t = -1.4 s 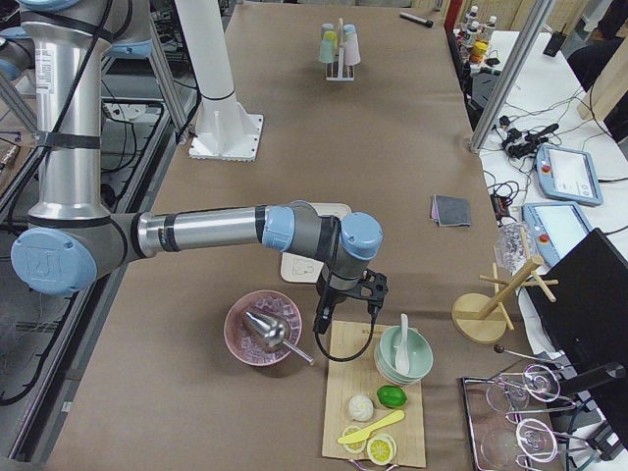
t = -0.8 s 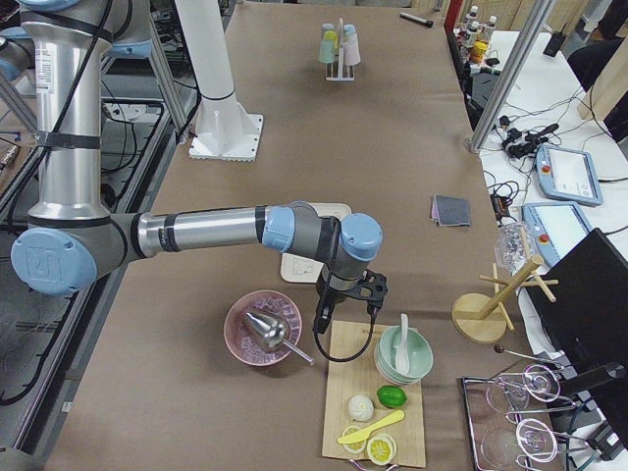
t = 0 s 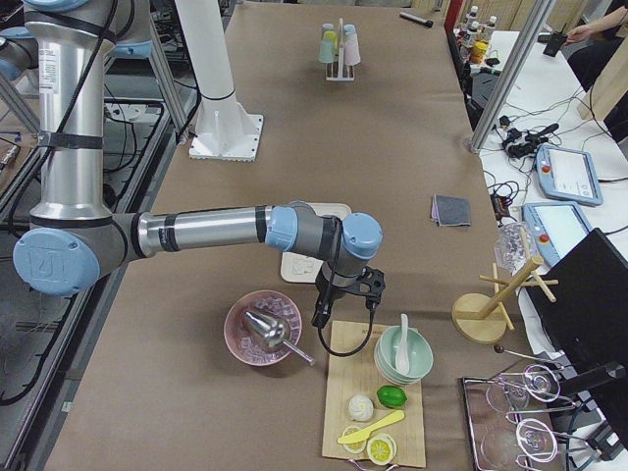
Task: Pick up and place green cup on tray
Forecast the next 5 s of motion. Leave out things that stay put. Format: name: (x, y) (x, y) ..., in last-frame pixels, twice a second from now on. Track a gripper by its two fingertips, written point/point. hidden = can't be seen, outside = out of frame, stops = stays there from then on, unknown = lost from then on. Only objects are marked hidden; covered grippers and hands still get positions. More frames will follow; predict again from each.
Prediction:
robot's left gripper: outside outside outside outside/(354, 2) outside/(339, 9) (329, 12)/(327, 21) (316, 33)/(314, 43) (299, 54)/(295, 66) (286, 65)/(279, 77) (283, 67)/(272, 79) (290, 63)/(274, 73)
robot's right gripper: (323, 291)/(316, 322) (326, 282)/(321, 312) (326, 271)/(322, 299) (330, 261)/(325, 287) (329, 259)/(326, 285) (325, 262)/(321, 285) (320, 264)/(317, 283) (317, 268)/(315, 285) (313, 274)/(312, 286) (311, 277)/(310, 287) (310, 279)/(308, 289)

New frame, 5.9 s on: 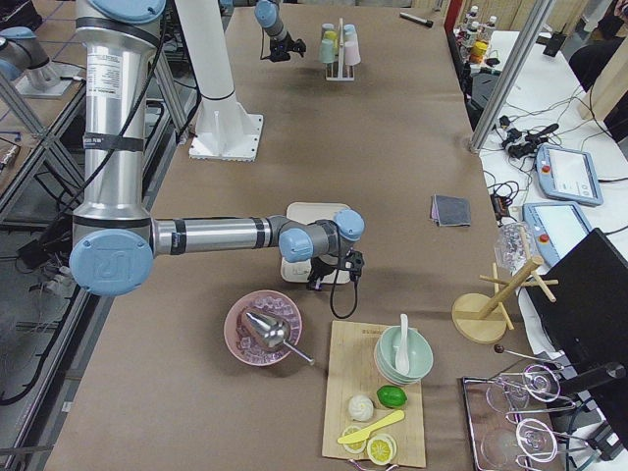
cream rectangular tray: (317, 242) (318, 244) (318, 245) (320, 244) (322, 241) (326, 234) (330, 228) (334, 213) (337, 191) (339, 165) (337, 147)
robot's left gripper: (299, 60)/(281, 62) (309, 63)/(293, 60) (313, 59)/(299, 52) (315, 57)/(302, 49) (319, 61)/(306, 53) (322, 61)/(310, 53) (323, 62)/(311, 53) (323, 64)/(312, 54) (324, 64)/(313, 54) (325, 59)/(315, 49) (325, 59)/(314, 49)
robot's right gripper: (310, 281)/(309, 289) (309, 284)/(309, 288) (309, 286)/(309, 287) (310, 286)/(310, 287) (311, 282)/(311, 283) (314, 271)/(314, 272) (318, 263)/(318, 264) (321, 252)/(321, 254) (334, 227)/(333, 228) (334, 196)/(333, 197) (325, 169)/(325, 170)

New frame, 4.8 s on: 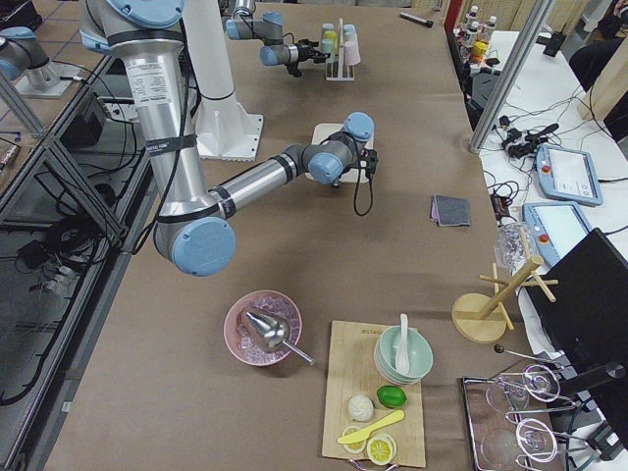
cream rectangular tray: (341, 152) (334, 140) (327, 129) (323, 124) (323, 127) stops
robot's right gripper: (330, 182)/(330, 183) (319, 159)/(319, 160) (315, 151)/(315, 152) (318, 148)/(318, 149) (319, 148)/(319, 149) (318, 150)/(318, 152) (323, 144)/(323, 159) (341, 156)/(342, 176) (352, 177)/(354, 200) (353, 201)/(359, 226) (357, 232)/(365, 257)

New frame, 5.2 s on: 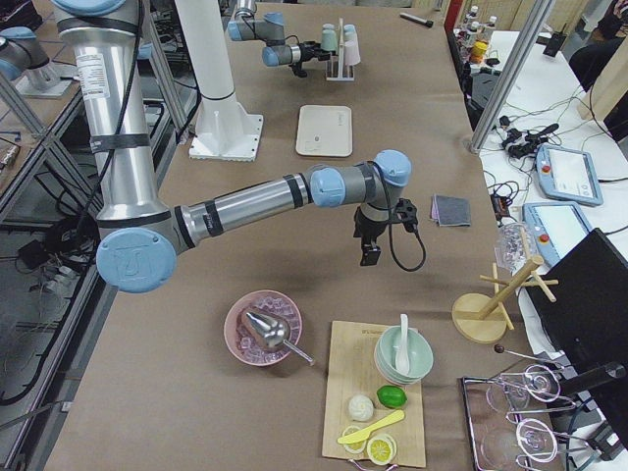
green cup: (329, 40) (329, 33) (329, 30) (331, 34) (333, 38) (333, 48) (332, 59) (331, 71) (331, 85) (332, 99) (333, 108)
robot's left gripper: (331, 56)/(322, 49) (331, 49)/(322, 42) (331, 43)/(321, 37) (334, 46)/(324, 43) (339, 49)/(328, 51) (340, 60)/(330, 69) (340, 66)/(330, 80) (337, 71)/(327, 87) (336, 87)/(326, 102) (336, 99)/(328, 112) (338, 103)/(330, 116)
robot's right gripper: (356, 240)/(363, 266) (353, 262)/(355, 292) (346, 288)/(346, 320) (341, 303)/(337, 336) (340, 307)/(334, 341) stops

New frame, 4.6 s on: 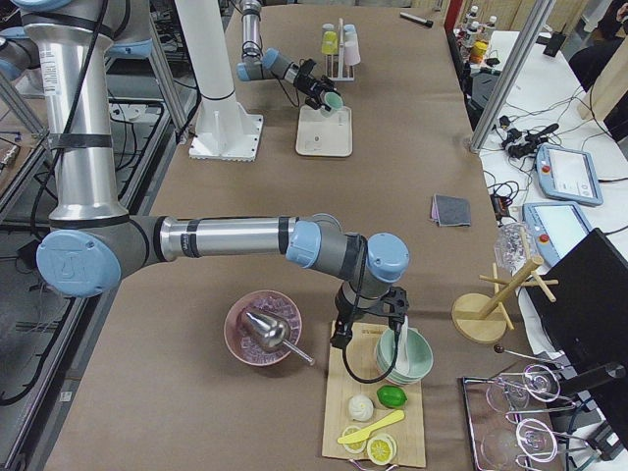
green cup: (332, 103) (333, 109) (335, 115) (336, 118) stops
robot's left gripper: (337, 100)/(328, 113) (338, 105)/(330, 118) (342, 111)/(334, 124) (343, 115)/(335, 128) (343, 116)/(334, 130) (342, 115)/(333, 130) (342, 112)/(332, 126) (340, 104)/(330, 117) (339, 98)/(328, 109) (351, 87)/(340, 98) (380, 70)/(371, 81)

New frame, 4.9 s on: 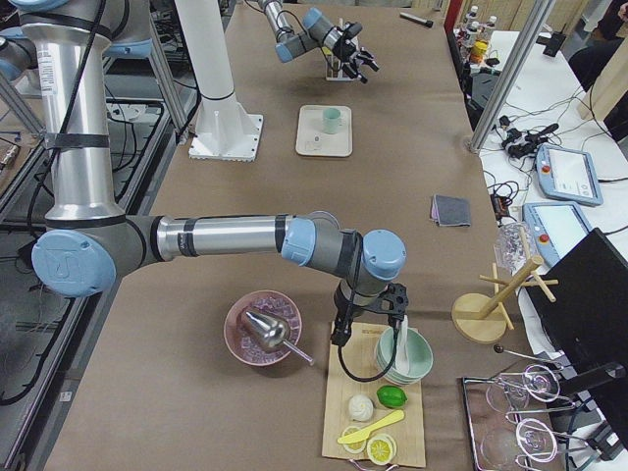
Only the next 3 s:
robot's left gripper: (375, 74)/(365, 85) (399, 49)/(391, 59) (408, 20)/(405, 30) outside/(403, 7) outside outside outside/(352, 2)

